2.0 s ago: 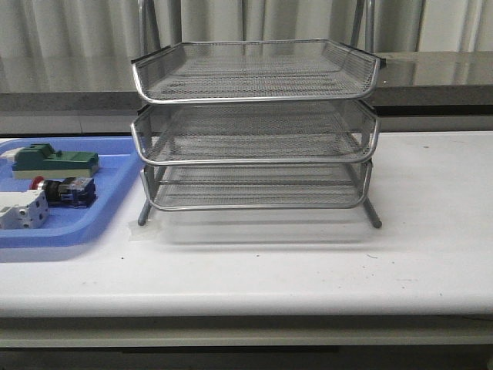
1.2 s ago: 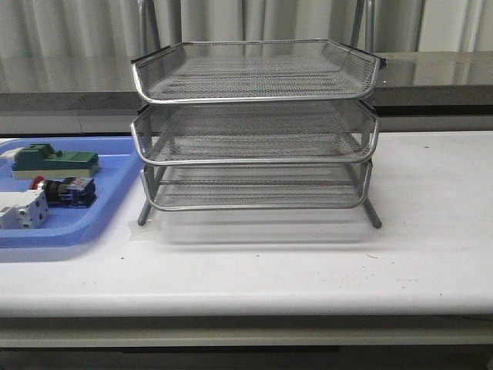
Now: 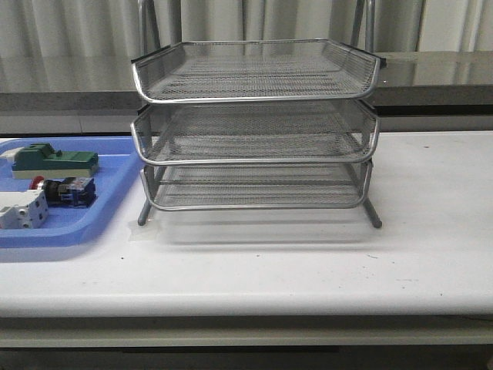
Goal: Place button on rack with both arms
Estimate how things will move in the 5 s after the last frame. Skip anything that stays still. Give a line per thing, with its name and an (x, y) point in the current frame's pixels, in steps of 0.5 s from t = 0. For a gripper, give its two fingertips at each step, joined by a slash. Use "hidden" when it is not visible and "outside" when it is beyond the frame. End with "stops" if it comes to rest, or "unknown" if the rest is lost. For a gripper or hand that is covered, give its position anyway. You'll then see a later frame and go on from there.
silver wire mesh tray: (255, 131) (255, 131) (255, 131) (255, 131) (255, 131) (254, 132) (256, 151) (259, 169) stops
robot's right gripper: outside outside (408, 105)/(430, 134) (361, 162)/(380, 186) (351, 147)/(368, 169) (361, 158)/(366, 165) (387, 209)/(394, 217) (416, 232)/(428, 246) (429, 226)/(471, 261) (486, 137)/outside (491, 7)/outside

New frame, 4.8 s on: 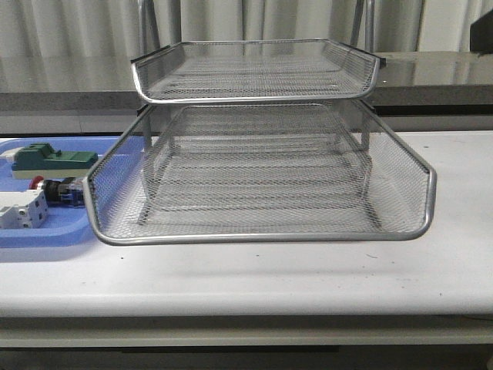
robot's left gripper: outside outside outside outside outside outside outside outside outside outside/(6, 70) (20, 115)/(40, 137)
robot's right gripper: (491, 46)/outside outside outside outside stops

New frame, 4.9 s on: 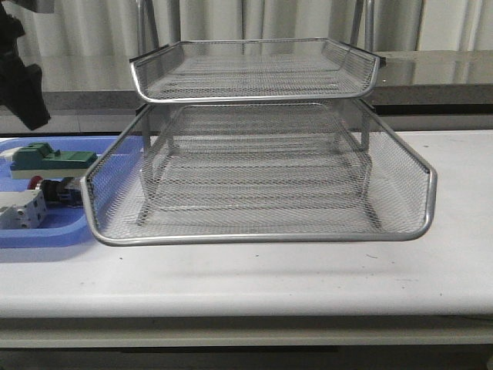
red-capped push button: (63, 192) (63, 192) (63, 192) (63, 192) (63, 192) (60, 190) (51, 142) (36, 88) (40, 65) (91, 85) (158, 121)
robot's left gripper: (9, 102)/(33, 123) (64, 154)/(77, 178) (65, 180)/(76, 206) (67, 175)/(78, 202) (68, 188)/(78, 214) (71, 191)/(76, 205) (66, 140)/(73, 151) (42, 82)/(54, 91) (34, 66)/(48, 75) (153, 83)/(166, 93) (256, 137)/(273, 152)

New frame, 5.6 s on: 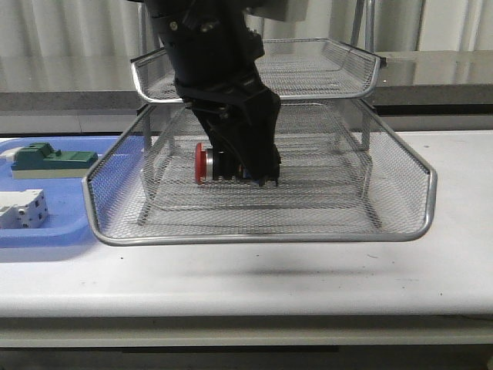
robot's left gripper: (252, 148)/(278, 174) (220, 74)/(251, 91) (21, 36)/(59, 46) outside outside outside outside stops
robot's right gripper: outside outside outside outside outside outside outside outside outside (345, 239)/(345, 239) (304, 280)/(304, 280)

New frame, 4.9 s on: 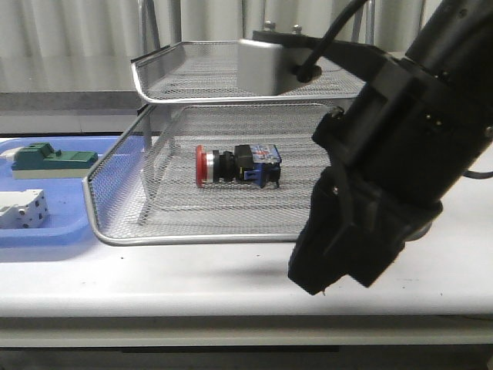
red-capped push button: (238, 166) (239, 164) (240, 138) (240, 130) (240, 127) stops
silver wire mesh tray: (259, 172) (259, 169) (257, 145) (256, 137) (256, 135) stops
robot's right gripper: (307, 279)/(307, 279) (306, 283)/(306, 283) (319, 201)/(319, 201) (296, 193)/(296, 193) (303, 184)/(303, 184) (429, 61)/(429, 61) outside outside outside outside outside

